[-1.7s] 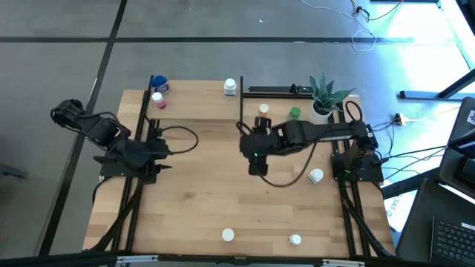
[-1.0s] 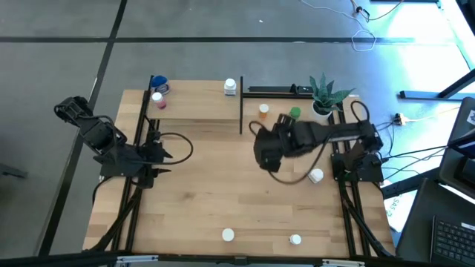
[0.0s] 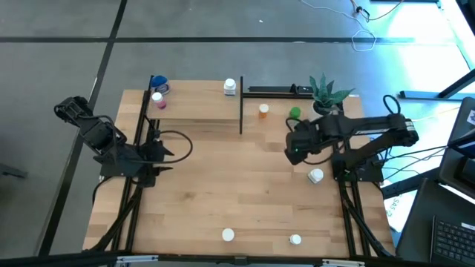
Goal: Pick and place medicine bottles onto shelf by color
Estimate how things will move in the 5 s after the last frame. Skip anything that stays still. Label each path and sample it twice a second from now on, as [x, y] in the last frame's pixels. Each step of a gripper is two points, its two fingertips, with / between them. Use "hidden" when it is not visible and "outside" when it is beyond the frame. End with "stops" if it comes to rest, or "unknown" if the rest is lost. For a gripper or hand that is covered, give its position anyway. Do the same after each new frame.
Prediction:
robot's right gripper: [301, 153]/[311, 147] [315, 166]/[326, 160] [314, 174]/[324, 167] [313, 177]/[323, 169] [314, 176]/[323, 169] [314, 176]/[324, 170] [315, 179]/[325, 173] [310, 178]/[320, 172] [310, 177]/[319, 173] [300, 178]/[308, 173] [282, 172]/[288, 166]

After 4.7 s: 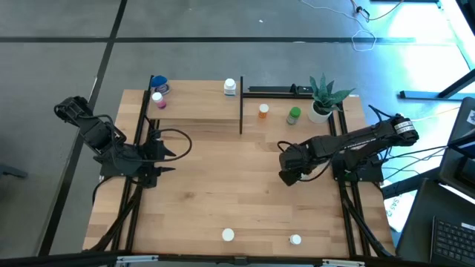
white medicine bottle: [305, 173] hidden hidden hidden hidden [249, 174] hidden hidden hidden [249, 174] [249, 174]
robot's left gripper: [177, 157]/[176, 169] [176, 157]/[176, 169] [176, 160]/[174, 172] [176, 160]/[174, 172] [176, 160]/[174, 172] [176, 160]/[174, 172] [178, 162]/[176, 174] [203, 165]/[203, 178] [221, 172]/[222, 184] [231, 177]/[233, 188] [242, 170]/[245, 180]
robot's right gripper: [293, 176]/[300, 171] [270, 172]/[275, 165] [247, 172]/[251, 164] [247, 174]/[250, 166] [247, 178]/[251, 168] [242, 175]/[246, 164] [248, 168]/[251, 155] [258, 174]/[260, 159] [269, 174]/[270, 158] [277, 188]/[276, 171] [281, 190]/[279, 173]

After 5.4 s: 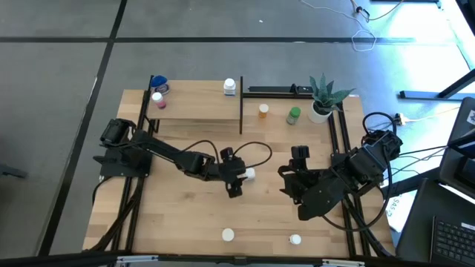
white medicine bottle: [249, 174] [249, 174] [249, 174] [249, 174] [249, 171] [249, 171] [249, 171] [248, 171] [245, 176] [227, 169] [214, 137]
robot's left gripper: [246, 167]/[248, 177] [246, 168]/[248, 178] [245, 170]/[247, 182] [247, 162]/[250, 177] [248, 163]/[251, 178] [248, 162]/[251, 176] [248, 163]/[251, 176] [249, 167]/[251, 175] [245, 172]/[246, 180] [228, 165]/[229, 173] [213, 131]/[216, 138]
robot's right gripper: [281, 190]/[279, 173] [277, 193]/[275, 176] [274, 195]/[272, 177] [274, 195]/[272, 178] [273, 196]/[271, 179] [273, 196]/[271, 179] [272, 197]/[271, 179] [272, 197]/[271, 179] [272, 197]/[271, 179] [270, 197]/[268, 180] [263, 166]/[267, 149]

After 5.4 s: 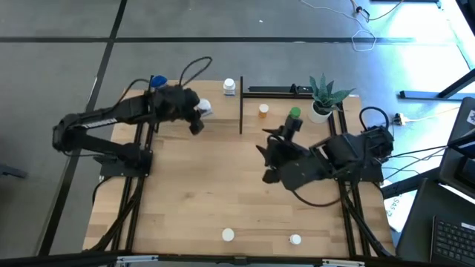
white medicine bottle: [204, 108] [200, 104] [197, 100] [195, 94] [194, 88] stops
robot's left gripper: [202, 102]/[206, 109] [194, 94]/[197, 100] [195, 92]/[198, 99] [193, 89]/[196, 95] [192, 83]/[195, 89] stops
robot's right gripper: [257, 146]/[263, 131] [255, 134]/[262, 119] [255, 126]/[263, 112] [255, 115]/[264, 102] [257, 107]/[266, 95] [257, 104]/[267, 91] [253, 117]/[260, 103] [249, 138]/[253, 124] stops

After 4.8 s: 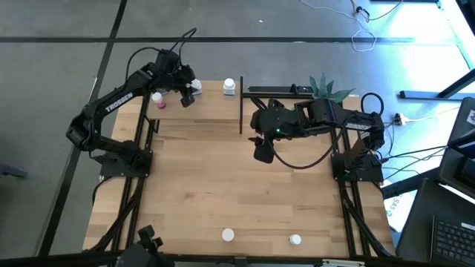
robot's left gripper: [194, 82]/[197, 89] [195, 81]/[199, 88] [194, 79]/[199, 88] [192, 75]/[196, 84] [189, 82]/[193, 92] [190, 113]/[190, 125] [191, 138]/[188, 150] [189, 157]/[187, 169] [193, 173]/[189, 186] [199, 186]/[195, 199] [209, 212]/[204, 225]
robot's right gripper: [249, 139]/[253, 126] [249, 139]/[253, 126] [249, 139]/[253, 126] [249, 139]/[253, 126] [249, 139]/[253, 126] [249, 139]/[253, 126] [248, 139]/[251, 125] [263, 174]/[258, 159] [290, 210]/[289, 195] [276, 219]/[277, 204] [270, 225]/[268, 209]

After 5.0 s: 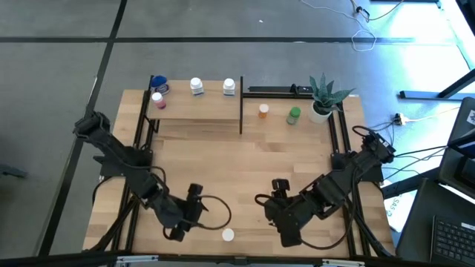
robot's left gripper: [209, 212]/[204, 225] [216, 226]/[211, 238] [219, 225]/[214, 238] [219, 224]/[215, 237] [218, 225]/[213, 240] [226, 222]/[220, 241] [229, 224]/[223, 242] stops

